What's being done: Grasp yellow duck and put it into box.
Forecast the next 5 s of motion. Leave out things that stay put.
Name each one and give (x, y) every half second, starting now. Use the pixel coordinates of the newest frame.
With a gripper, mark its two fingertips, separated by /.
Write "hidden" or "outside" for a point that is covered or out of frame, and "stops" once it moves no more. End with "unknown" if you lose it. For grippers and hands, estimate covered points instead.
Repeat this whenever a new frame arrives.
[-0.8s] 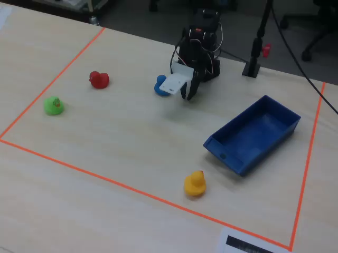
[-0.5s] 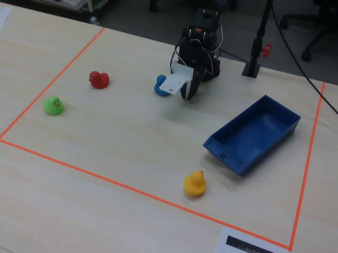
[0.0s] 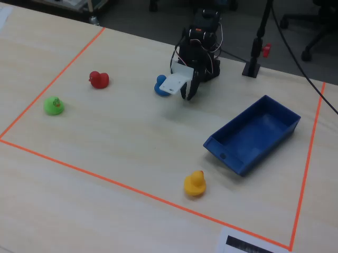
black robot gripper: (184, 99)/(189, 100) (184, 99)/(189, 100) (184, 99)/(189, 100) (184, 99)/(189, 100) (184, 99)/(188, 100) (182, 97)/(189, 99) (172, 95)/(195, 102) (168, 125)/(194, 132) (191, 160)/(219, 168) (189, 172)/(214, 181) (181, 179)/(201, 188)

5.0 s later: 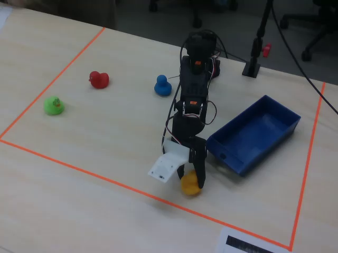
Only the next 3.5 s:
yellow rubber duck: (191, 183) (206, 133) (225, 93) (250, 104) (264, 120) (260, 129) stops
black robot gripper: (181, 179)/(201, 188) (198, 129)/(213, 138) (219, 90)/(230, 97) (245, 103)/(258, 108) (252, 114)/(265, 117) (207, 91)/(214, 92) (182, 94)/(186, 95) (180, 97)/(184, 99)

